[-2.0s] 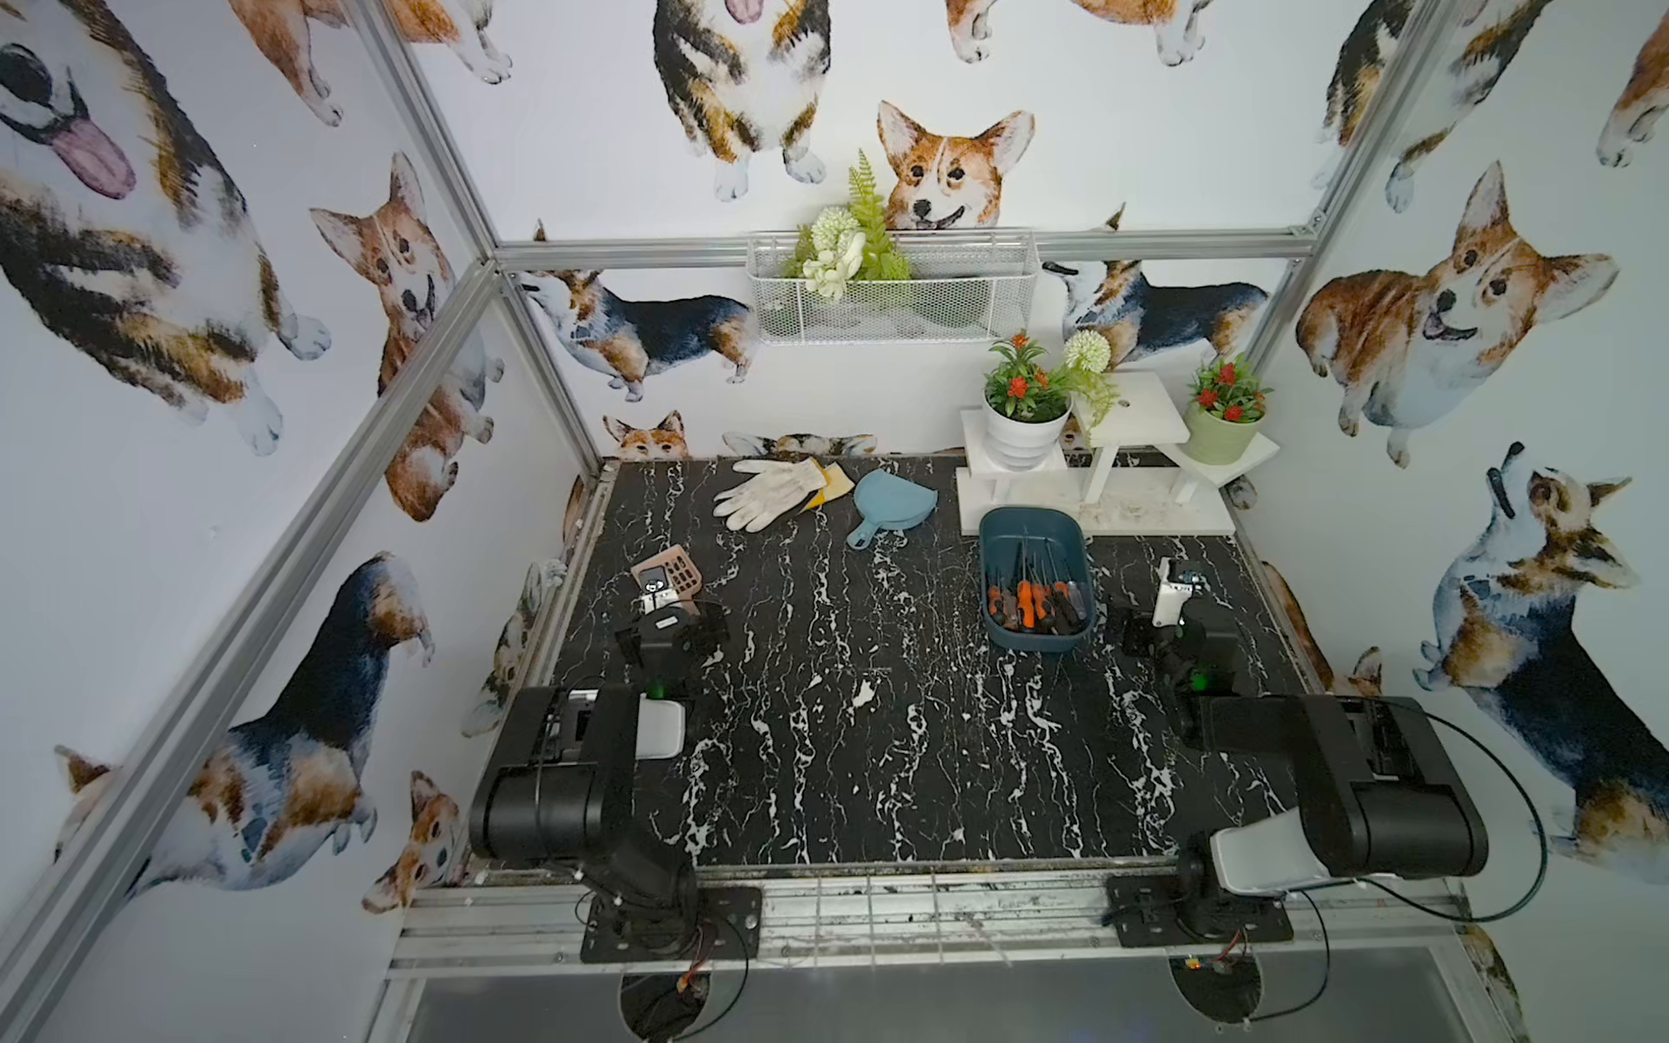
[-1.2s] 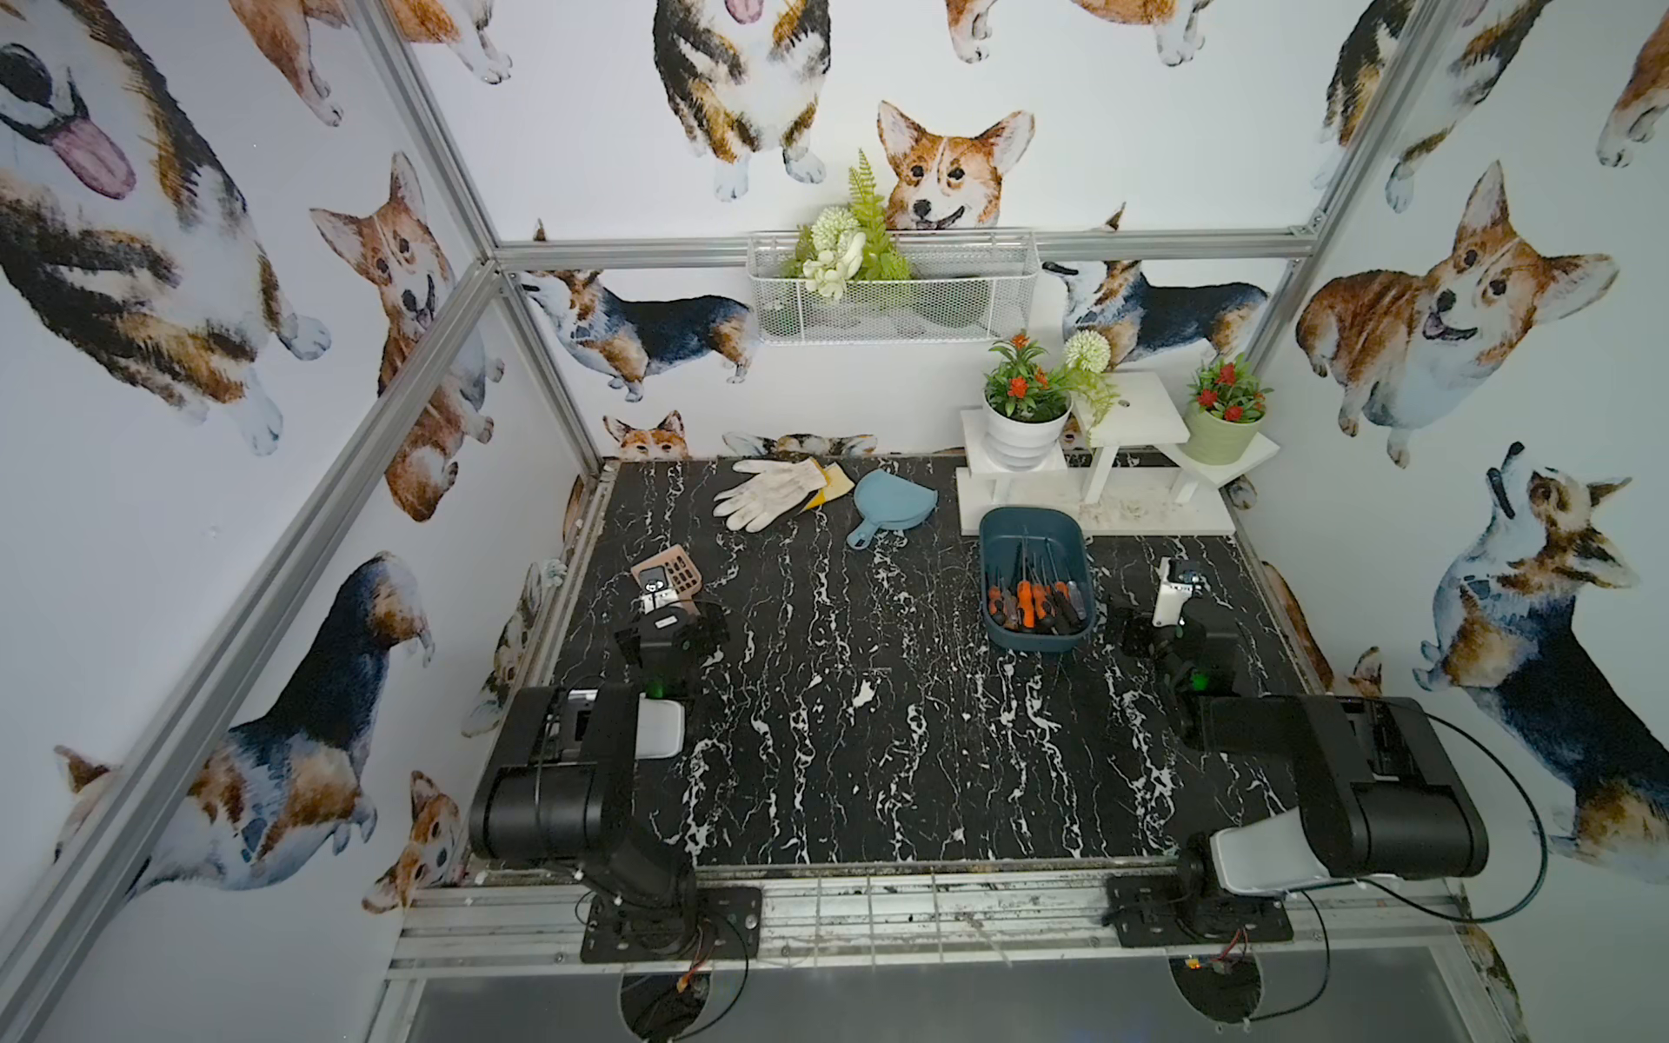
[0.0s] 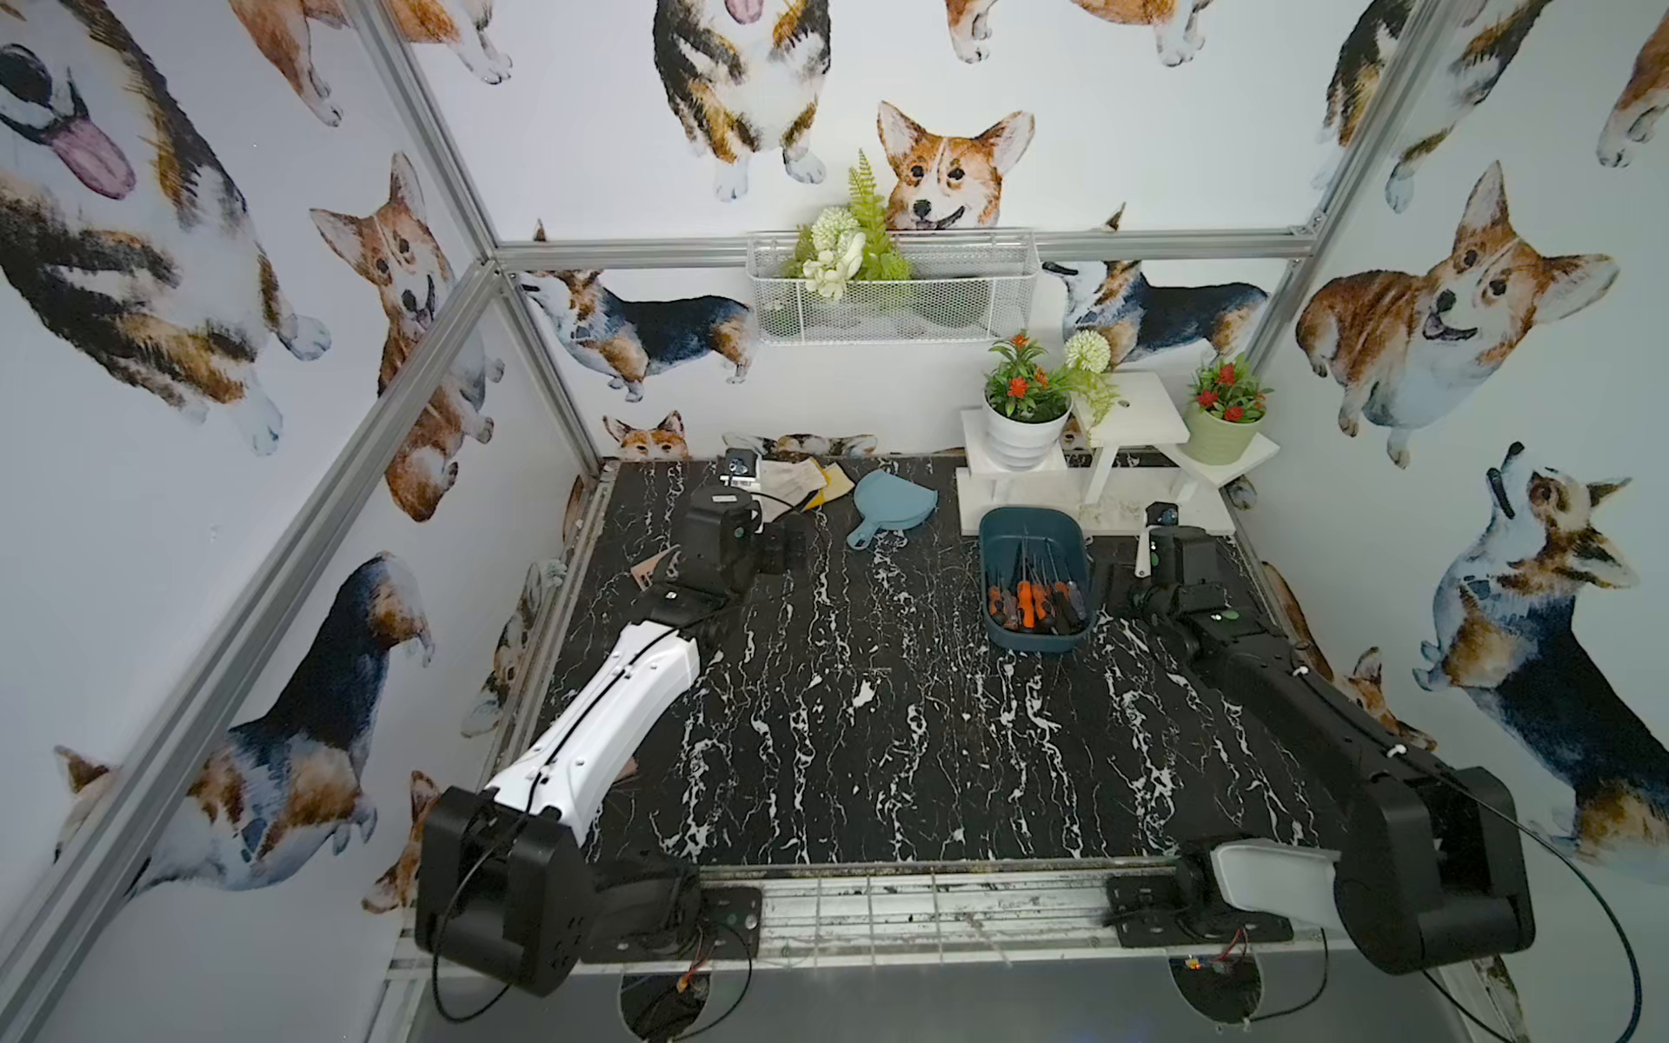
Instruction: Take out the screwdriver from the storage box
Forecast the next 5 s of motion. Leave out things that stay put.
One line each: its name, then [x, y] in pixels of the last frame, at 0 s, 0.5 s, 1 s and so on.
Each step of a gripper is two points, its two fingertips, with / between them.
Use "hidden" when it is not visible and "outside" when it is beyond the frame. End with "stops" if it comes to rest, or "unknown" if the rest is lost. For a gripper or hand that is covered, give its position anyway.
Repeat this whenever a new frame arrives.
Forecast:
teal storage box: [1035, 576] [1035, 576] [1035, 576] [1035, 576] [1029, 580] [1004, 593] [952, 617] [916, 633] stops
black-handled screwdriver: [1056, 597] [1056, 597] [1056, 597] [1056, 597] [1050, 600] [1026, 611] [978, 632] [944, 646] stops
slim orange screwdriver: [1038, 587] [1038, 587] [1038, 587] [1038, 587] [1031, 589] [1008, 601] [959, 625] [923, 641] stops
large orange screwdriver: [1025, 589] [1025, 589] [1025, 589] [1025, 589] [1018, 592] [995, 604] [946, 631] [909, 648] stops
dark-handled screwdriver: [1046, 592] [1046, 592] [1046, 592] [1046, 592] [1039, 595] [1016, 606] [969, 629] [934, 643] stops
left gripper: [785, 558]/[790, 532] [808, 551]/[811, 525] [838, 551]/[840, 522] [864, 557]/[867, 527] [868, 556]/[870, 527] [870, 555]/[873, 525] [863, 584]/[867, 553] [850, 611]/[860, 585] [841, 628]/[860, 610] [849, 628]/[868, 622] [853, 628]/[866, 626]
right gripper: [1103, 600]/[1111, 574] [1100, 593]/[1109, 569] [1093, 586]/[1104, 564] [1082, 583]/[1096, 569] [1071, 584]/[1086, 577] [1049, 594]/[1062, 589] [1000, 610]/[1012, 605] [963, 619]/[974, 614] [953, 618]/[968, 613] [946, 616]/[970, 610] [940, 643]/[969, 633]

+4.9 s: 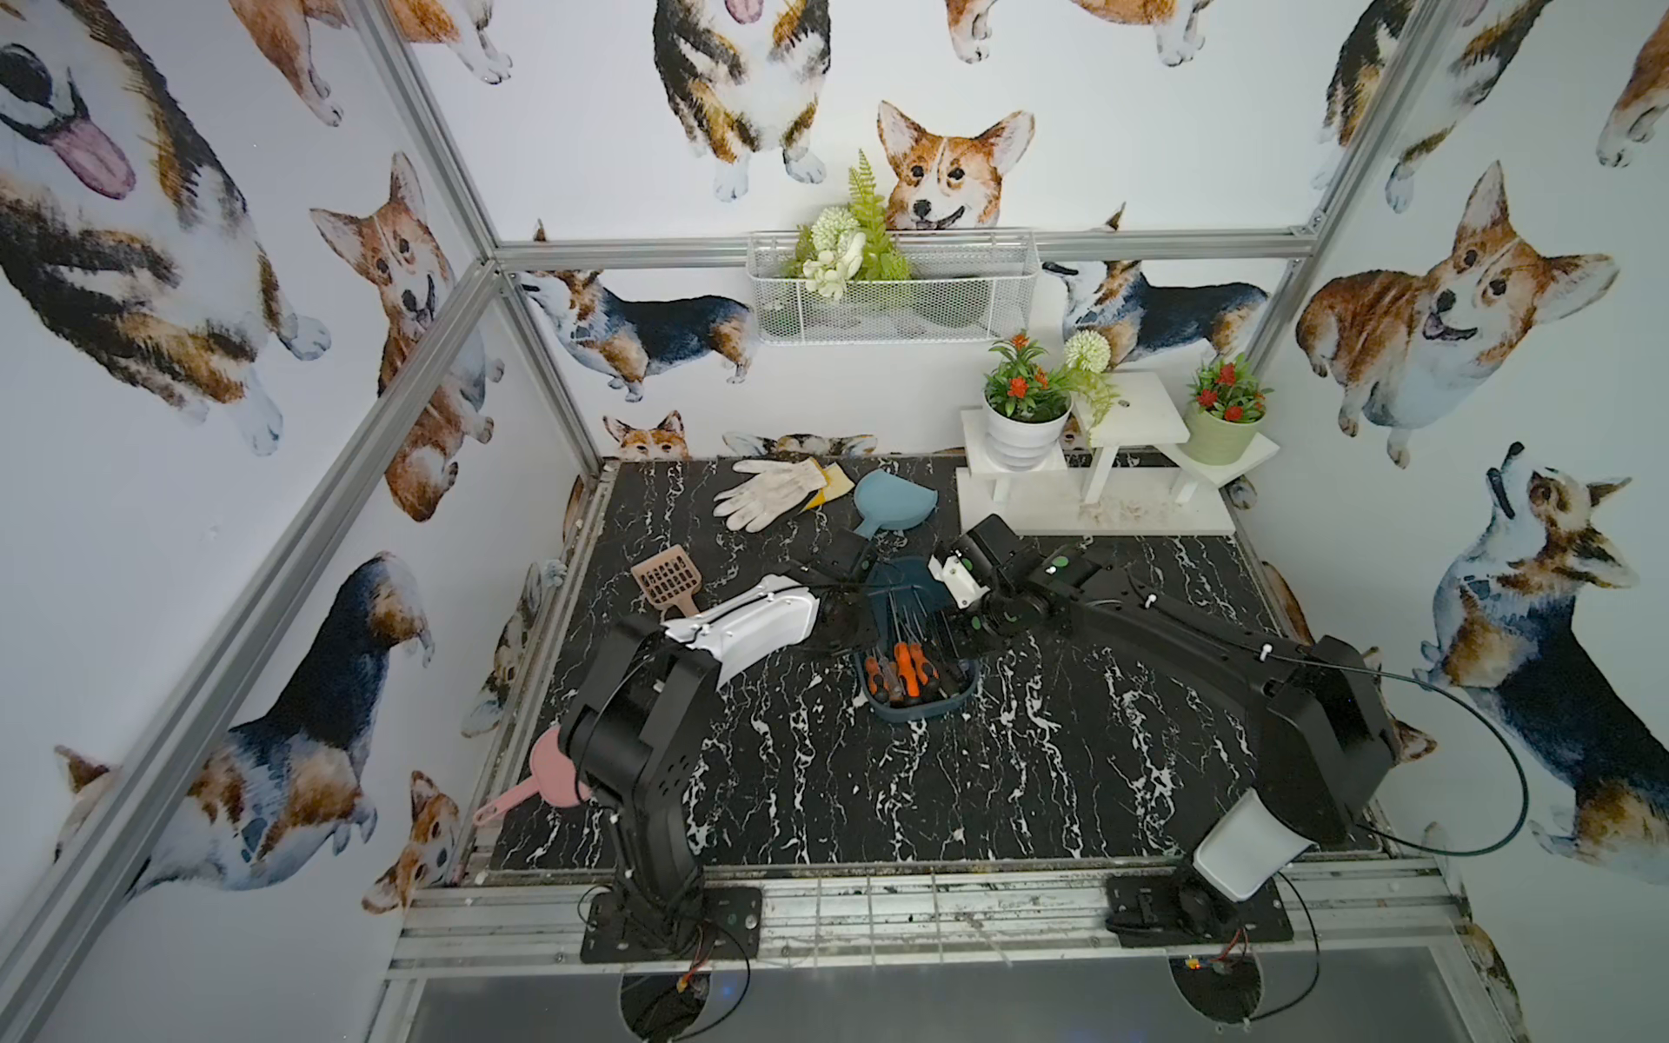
black-handled screwdriver: [939, 649] [939, 649] [939, 649] [939, 649] [937, 649] [936, 649] [936, 646] [934, 641] [960, 616] [1025, 605] [1042, 619]
right gripper: [941, 641]/[970, 631] [934, 649]/[962, 640] [927, 657]/[954, 649] [921, 662]/[947, 654] [930, 659]/[952, 651] [936, 658]/[954, 650] [933, 659]/[951, 651] [931, 654]/[944, 649] [959, 639]/[972, 634] [1023, 628]/[1036, 625] [1039, 640]/[1052, 638]

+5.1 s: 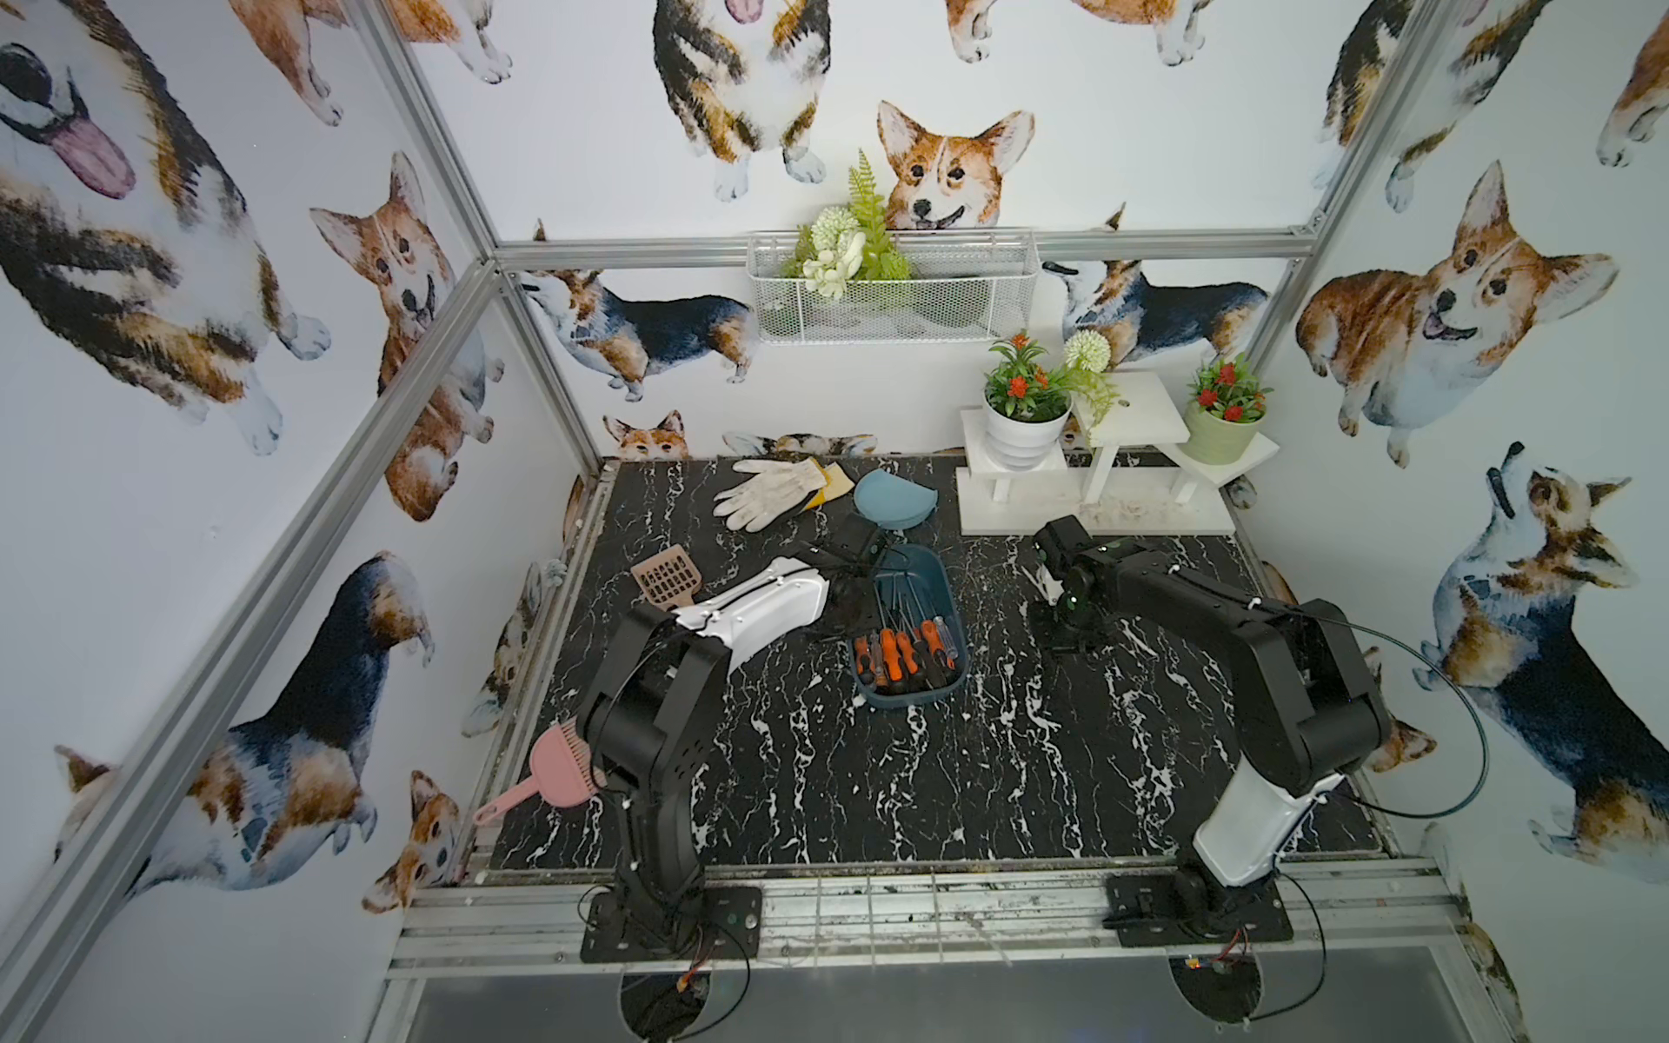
slim orange screwdriver: [902, 636] [902, 636] [903, 638] [905, 641] [905, 641] [905, 641] [905, 641] [905, 638] [905, 631] [909, 621] [933, 596]
right gripper: [1040, 644]/[1053, 641] [1040, 654]/[1053, 652] [1020, 639]/[1047, 635] [974, 614]/[1003, 608] [930, 631]/[958, 623] [915, 650]/[940, 644] [903, 663]/[925, 658] [905, 656]/[920, 651] [905, 651]/[917, 648] [909, 642]/[919, 639] [936, 620]/[946, 617]

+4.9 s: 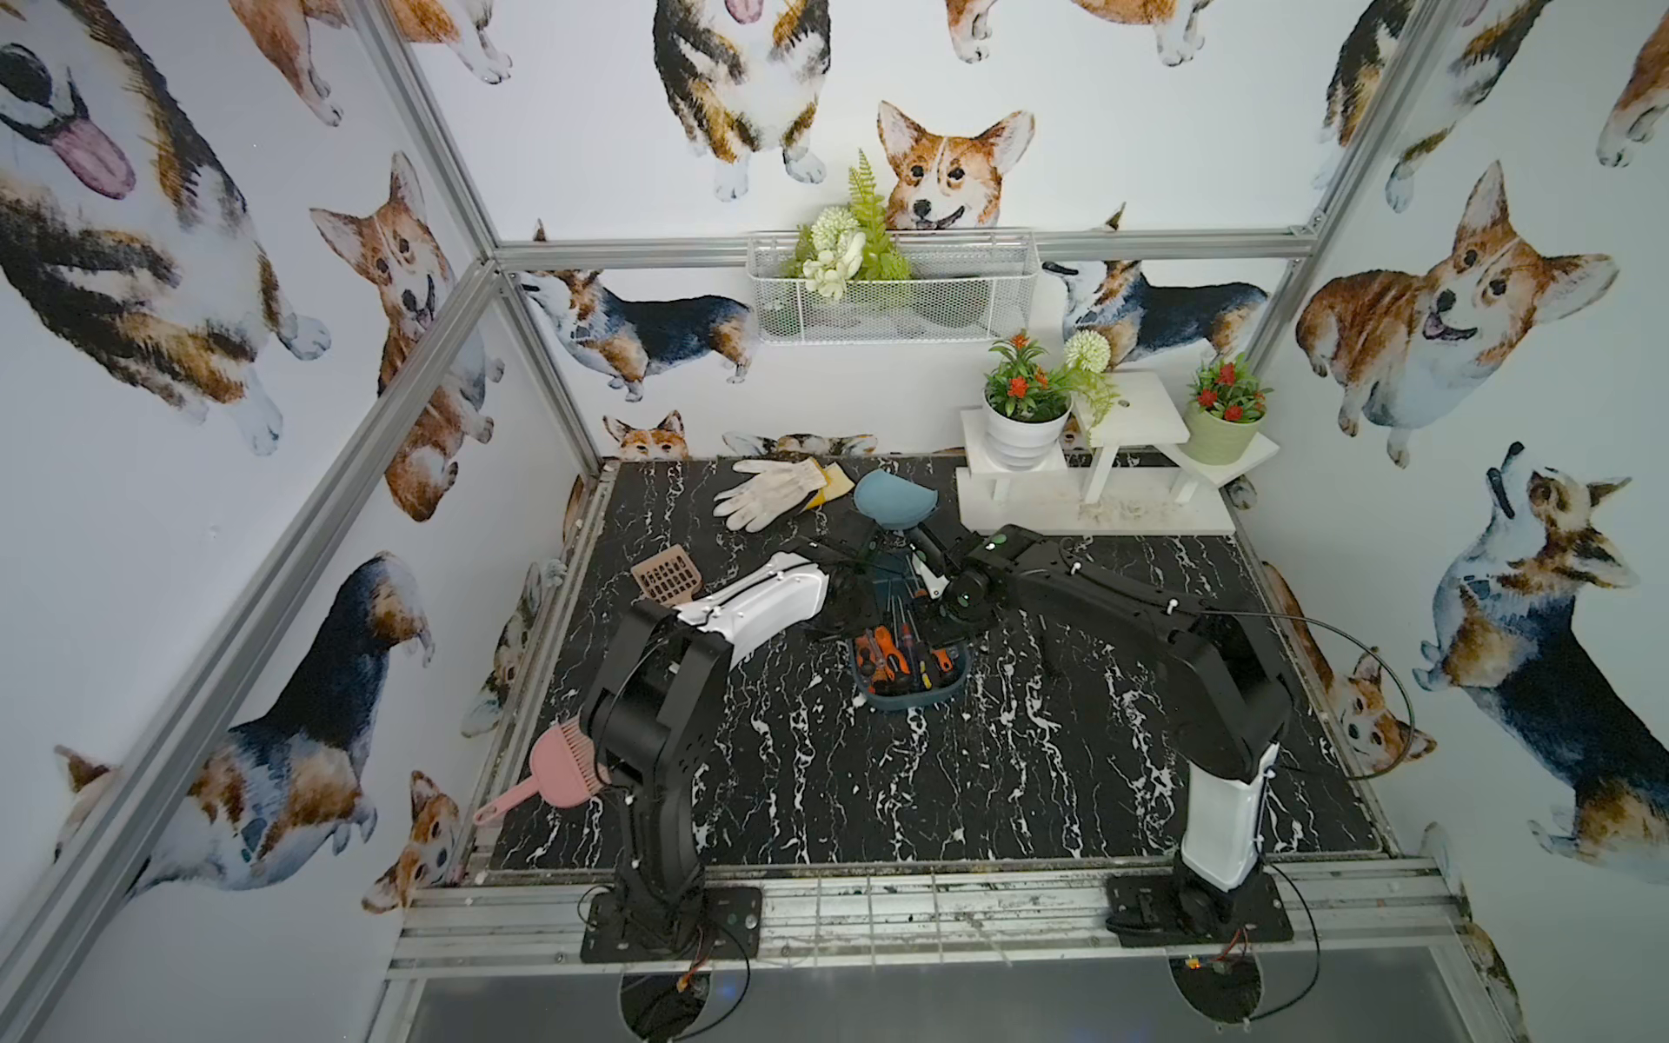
slim orange screwdriver: [923, 600] [970, 581] [998, 608] [1016, 630] stops
right gripper: [926, 623]/[936, 621] [975, 608]/[986, 605] [1000, 634]/[1012, 631] [1014, 656]/[1027, 654] [1010, 660]/[1034, 657] [1007, 626]/[1035, 622] [972, 624]/[1001, 617] [925, 637]/[953, 628] [888, 659]/[914, 649] stops

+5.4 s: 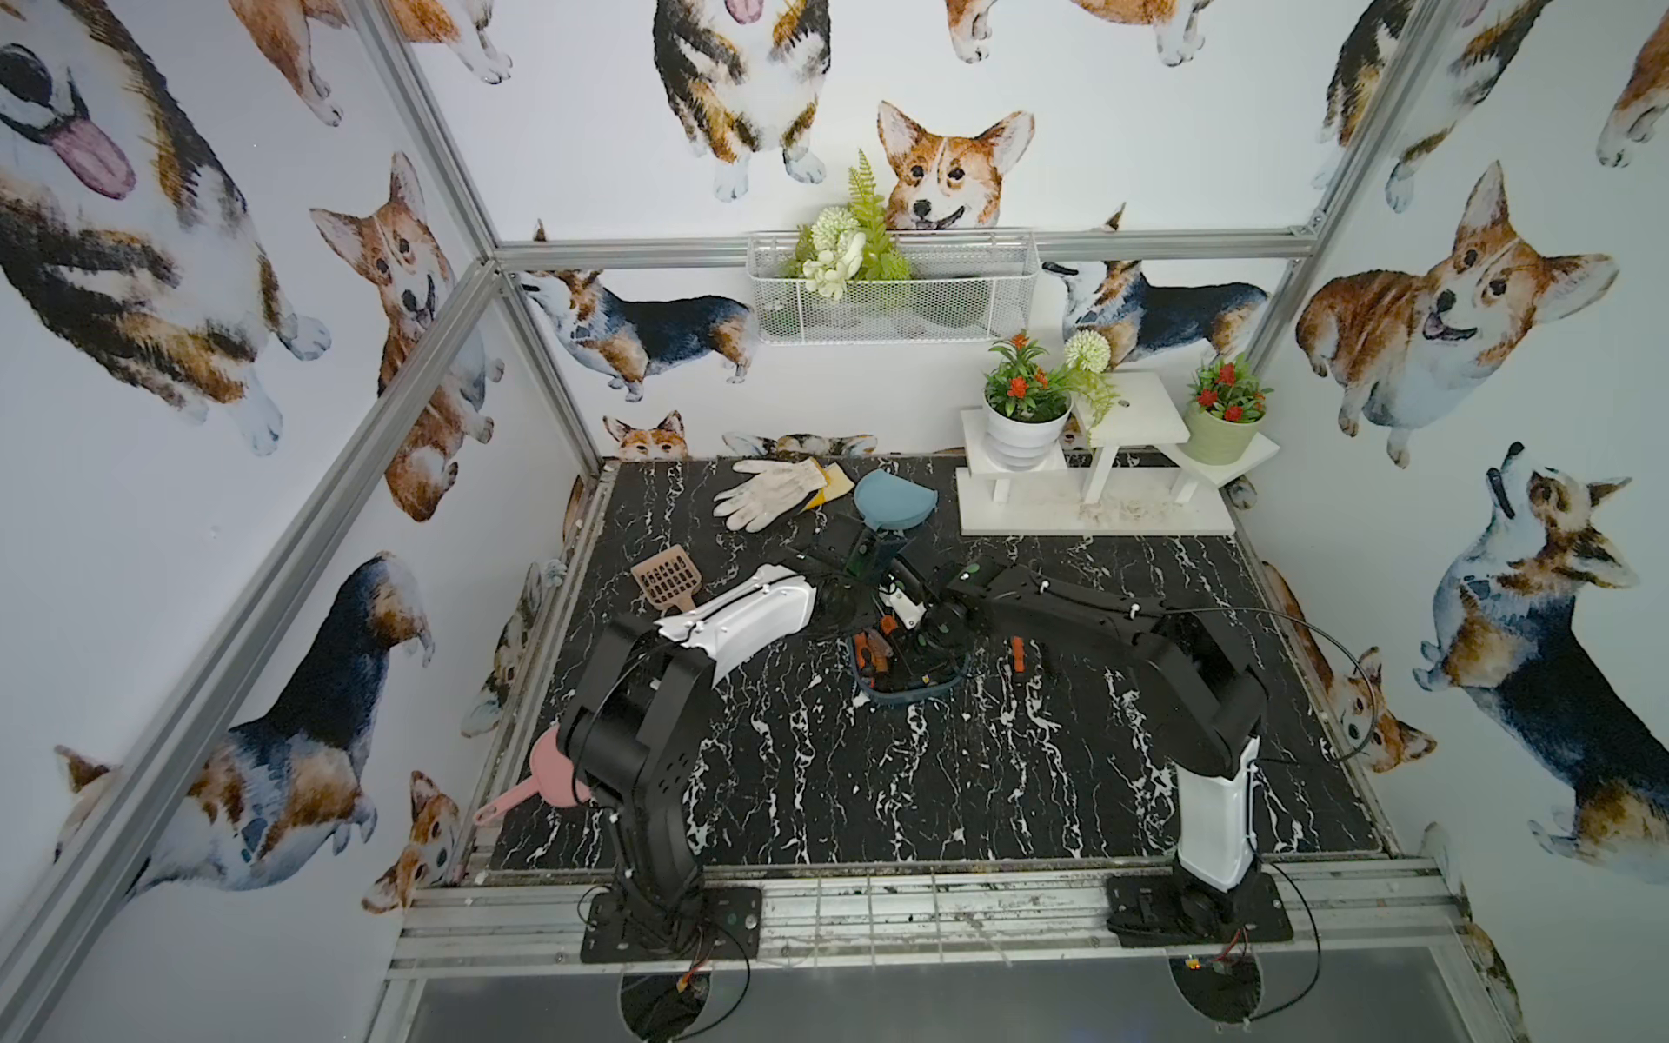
large orange screwdriver: [887, 618] [901, 601] [914, 576] [964, 557] [1018, 561] [1031, 598] [1035, 621] [1035, 630] stops
right gripper: [892, 647]/[905, 639] [910, 630]/[924, 622] [929, 612]/[942, 605] [973, 601]/[988, 594] [1022, 606]/[1038, 601] [1034, 636]/[1050, 631] [1035, 656]/[1051, 650] [1035, 664]/[1053, 658] [1031, 667]/[1057, 662] [1022, 656]/[1051, 649] [1000, 621]/[1029, 613]

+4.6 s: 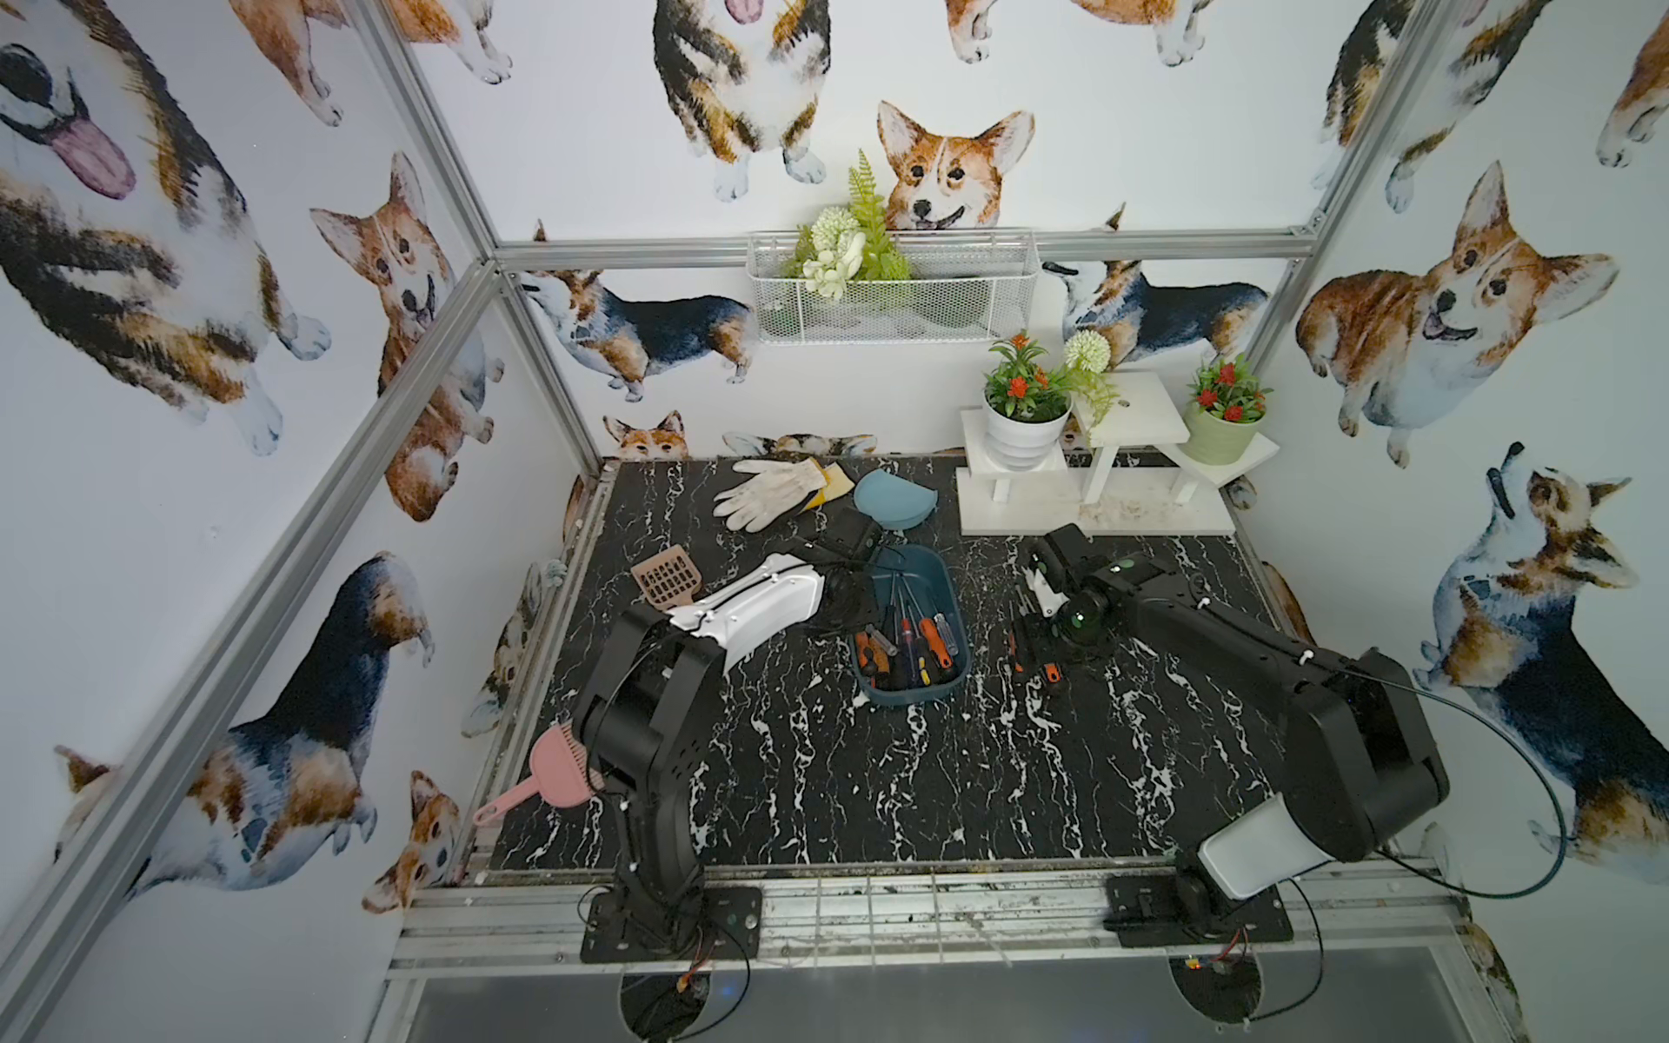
dark-handled screwdriver: [905, 623] [905, 623] [907, 623] [907, 623] [907, 623] [906, 622] [904, 621] [903, 620] [904, 615] [921, 600] [943, 589]
right gripper: [1020, 652]/[1048, 644] [994, 610]/[1022, 602] [952, 613]/[981, 605] [910, 618]/[939, 610] [889, 628]/[918, 623] [892, 632]/[918, 627] [895, 636]/[918, 631] [898, 638]/[918, 633] [905, 633]/[920, 628] [925, 620]/[938, 615] [949, 611]/[962, 606]

